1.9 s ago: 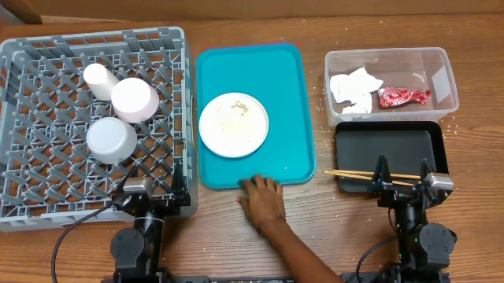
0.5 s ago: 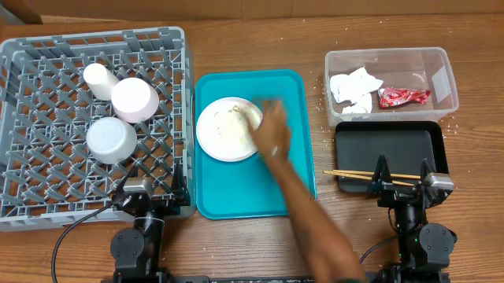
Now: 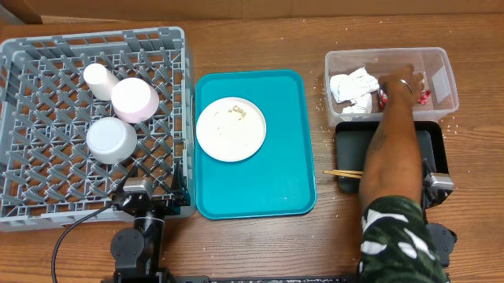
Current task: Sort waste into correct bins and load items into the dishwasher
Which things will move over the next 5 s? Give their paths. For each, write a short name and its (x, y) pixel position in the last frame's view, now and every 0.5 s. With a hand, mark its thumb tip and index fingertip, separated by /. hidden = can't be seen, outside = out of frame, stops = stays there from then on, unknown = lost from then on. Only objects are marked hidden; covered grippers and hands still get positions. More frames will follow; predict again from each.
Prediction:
crumpled white napkin: (354, 90) (352, 90) (346, 88) (353, 42) (297, 80) (294, 122) (288, 122) (284, 128) (284, 126) (276, 115) (276, 108)
red wrapper: (403, 97) (389, 92) hidden (346, 65) (287, 96) (284, 132) (288, 132) (298, 120) (299, 105) (285, 89) (278, 85)
hand on the right: (381, 88)/(389, 81) (336, 109)/(352, 86) (345, 91)/(350, 80) (349, 53)/(356, 43) (292, 90)/(299, 79) (292, 128)/(299, 117) (285, 127)/(294, 116) (286, 131)/(292, 118) (282, 123)/(291, 109) (270, 105)/(279, 93) (271, 105)/(273, 87)

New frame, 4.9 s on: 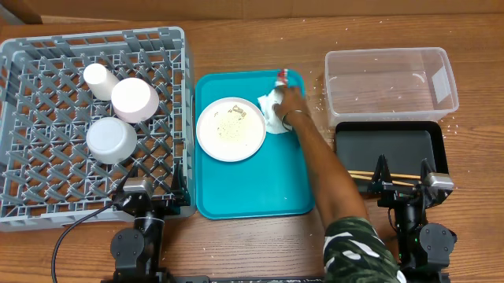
crumpled white napkin: (276, 111) (275, 94) (278, 97) stops
red wrapper: (281, 85) (264, 85) stops
wooden chopstick: (377, 174) (377, 174) (377, 174) (377, 174) (377, 174) (377, 174) (377, 174) (377, 176) (378, 180) (371, 180) (338, 170)
wooden chopstick: (369, 178) (369, 178) (369, 178) (369, 178) (369, 178) (369, 178) (369, 178) (370, 180) (371, 182) (366, 183) (335, 176)
hand on the right: (274, 108)/(277, 88) (260, 92)/(257, 82) (262, 120)/(265, 108) (288, 123)/(298, 113) (315, 126)/(332, 119) (341, 128)/(365, 124) (355, 158)/(375, 167) (360, 170)/(375, 179) (361, 177)/(372, 184) (356, 182)/(364, 185) (327, 178)/(333, 173)

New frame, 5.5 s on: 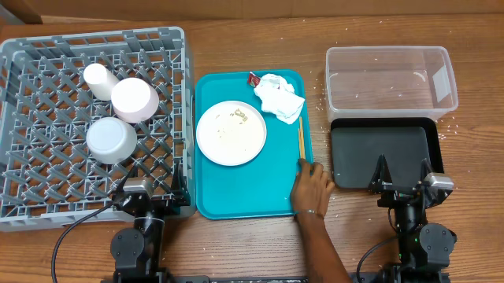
wooden chopstick: (303, 170) (302, 160) stops
hand on the right: (298, 175)/(302, 160) (291, 156)/(304, 144) (302, 146)/(316, 132) (326, 105)/(336, 97) (325, 115)/(341, 103) (324, 119)/(341, 105) (324, 115)/(336, 102) (324, 111)/(331, 100) (344, 120)/(349, 107) (396, 149)/(402, 128) outside

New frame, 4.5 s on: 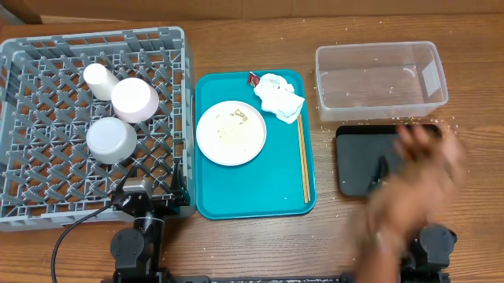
pale grey bowl: (112, 140) (112, 140) (112, 140) (112, 140) (110, 138) (102, 127) (113, 119) (197, 134) (266, 178) (276, 170) (276, 170)
pale pink bowl: (135, 100) (135, 100) (135, 100) (135, 100) (135, 100) (135, 100) (135, 100) (135, 100) (135, 100) (135, 100) (132, 90)
hand on the left: outside outside outside outside (39, 250)/(19, 234) (74, 191)/(59, 156) (117, 138)/(107, 104) (193, 122)/(192, 148) (269, 158)/(281, 149) (219, 129)/(228, 107) (142, 96)/(146, 62)

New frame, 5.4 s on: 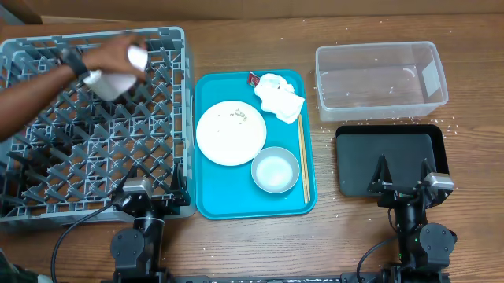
white plate with crumbs: (231, 133) (231, 133) (231, 133) (231, 142) stops
pale grey bowl: (276, 170) (276, 170) (276, 170) (278, 172) (278, 173) (269, 183) (261, 189) stops
pale pink bowl: (126, 69) (198, 79) (234, 80) (227, 88) (223, 91) stops
white cup: (101, 82) (101, 82) (101, 82) (101, 82) (102, 82) (102, 82) (102, 82) (104, 80) (117, 66) (176, 59) (223, 81)
hand on the left: (145, 78)/(145, 44) (198, 71)/(209, 54) (219, 65)/(234, 55) (212, 79)/(233, 66) (227, 101)/(247, 80) (241, 177)/(262, 164) (180, 116)/(187, 100) (118, 88)/(122, 68) (107, 71)/(131, 70) (180, 69)/(169, 55) (224, 96)/(220, 57)

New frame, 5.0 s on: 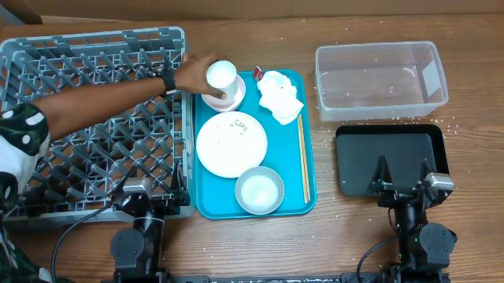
hand on the left: (224, 96)/(220, 57) (221, 101)/(221, 57) (108, 228)/(130, 216) outside outside outside outside outside outside outside outside

